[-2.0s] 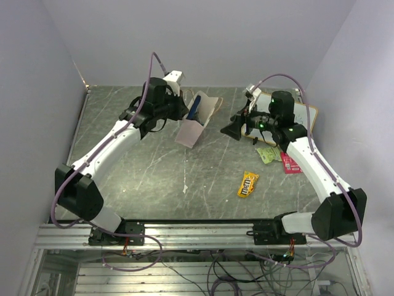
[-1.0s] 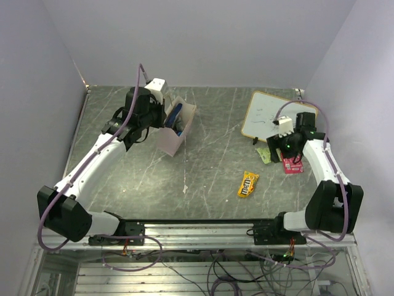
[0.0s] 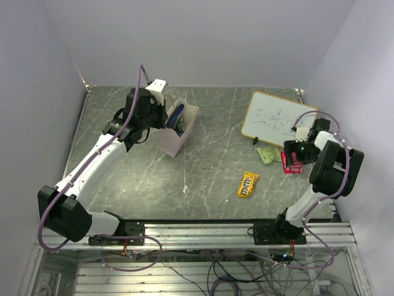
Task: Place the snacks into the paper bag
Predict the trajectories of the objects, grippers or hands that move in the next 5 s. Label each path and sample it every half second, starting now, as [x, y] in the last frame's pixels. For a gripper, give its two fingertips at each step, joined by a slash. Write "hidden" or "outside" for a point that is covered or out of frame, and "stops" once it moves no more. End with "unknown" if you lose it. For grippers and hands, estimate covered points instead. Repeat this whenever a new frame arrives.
red snack packet: [291, 162] [287, 164] [287, 164] [287, 164] [286, 162] [283, 160] [283, 160] [283, 160] [282, 160] [280, 161] [275, 163]
robot's right gripper: [287, 165]/[303, 163] [288, 166]/[296, 164] [288, 164]/[293, 164] [291, 169]/[302, 167] [294, 170]/[298, 169] [288, 166]/[288, 166] [286, 159]/[295, 159] [281, 158]/[297, 157] [274, 161]/[291, 158] [275, 163]/[289, 160] [279, 166]/[286, 165]

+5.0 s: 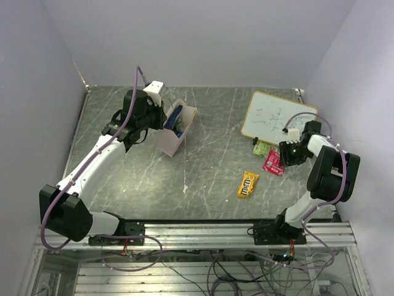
red snack packet: [275, 163] [275, 163] [271, 162] [268, 165] [267, 166] [267, 166] [267, 166] [266, 166] [264, 165] [263, 167] [262, 168]
robot's right gripper: [280, 166]/[286, 165] [281, 167]/[288, 167] [278, 164]/[280, 164] [274, 165]/[276, 165] [263, 163]/[277, 152] [260, 170]/[273, 157] [261, 173]/[273, 161] [262, 171]/[269, 163] [260, 170]/[266, 164] [259, 168]/[266, 162] [259, 180]/[265, 173]

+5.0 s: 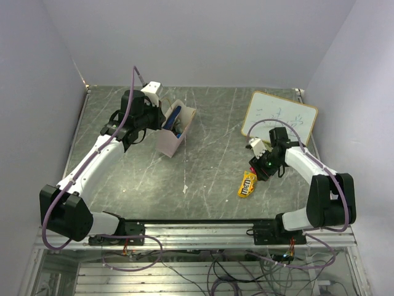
red snack packet: [262, 168] [261, 168] [261, 167] [263, 164] [261, 159] [252, 155] [249, 156] [239, 163] [239, 163] [238, 162] [239, 160]
robot's right gripper: [258, 179]/[265, 172] [261, 180]/[266, 174] [261, 179]/[266, 174] [264, 174]/[264, 174] [263, 165]/[264, 164] [257, 150]/[257, 149] [250, 147]/[251, 147] [247, 162]/[256, 153] [242, 172]/[247, 155] [241, 171]/[243, 154] [240, 169]/[242, 157]

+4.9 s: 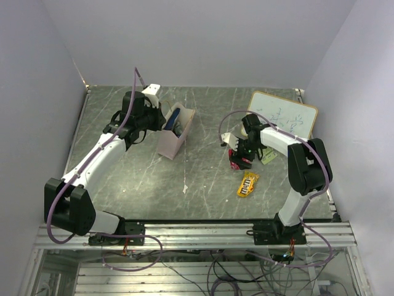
red snack packet: [239, 160] [238, 159] [231, 145] [215, 106] [194, 92] [180, 98] [179, 108] [181, 118] [187, 133] stops
robot's right gripper: [240, 169]/[242, 156] [238, 168]/[241, 157] [232, 156]/[235, 145] [215, 115]/[221, 104] [189, 103]/[194, 93] [178, 110]/[183, 101] [178, 121]/[184, 113] [179, 123]/[186, 113] [181, 122]/[190, 107] [210, 115]/[219, 97] [253, 156]/[267, 147]

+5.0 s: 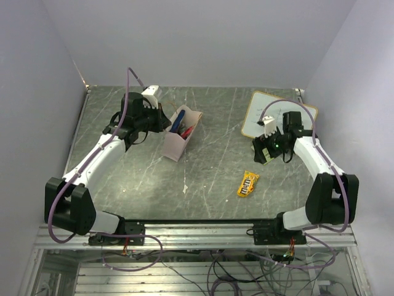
paper bag: [181, 133] [181, 132] [182, 132] [182, 132] [182, 132] [182, 132] [182, 132] [183, 132] [183, 135] [182, 140] [181, 142]
red snack packet: [187, 133] [187, 132] [187, 132] [187, 132] [187, 132] [187, 132] [187, 132] [188, 132] [189, 135] [186, 141] [183, 146]
green snack packet: [264, 152] [264, 152] [264, 152] [263, 150] [262, 148] [258, 143] [245, 129] [223, 108] [197, 111] [188, 127] [188, 139]
robot's right gripper: [255, 160]/[269, 151] [260, 157]/[272, 150] [258, 156]/[266, 151] [261, 154]/[265, 151] [264, 150]/[264, 150] [261, 149]/[261, 148] [249, 133]/[249, 133] [229, 111]/[229, 111] [204, 114]/[204, 113] [200, 128]/[200, 127] [199, 144]/[199, 143]

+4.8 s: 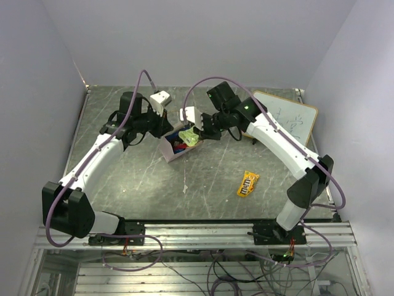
green snack packet: [189, 136] [187, 144] [181, 147] [180, 146] [184, 147] [186, 144] [188, 147] [187, 146] [186, 145] [185, 142] [184, 140]
robot's right gripper: [199, 139]/[199, 138] [197, 149]/[197, 148] [191, 148]/[191, 147] [190, 148]/[190, 147] [195, 148]/[195, 147] [197, 146]/[197, 145] [199, 150]/[199, 149] [198, 149]/[199, 144] [205, 130]/[207, 122] [237, 131]/[242, 124] [250, 167]/[255, 160]

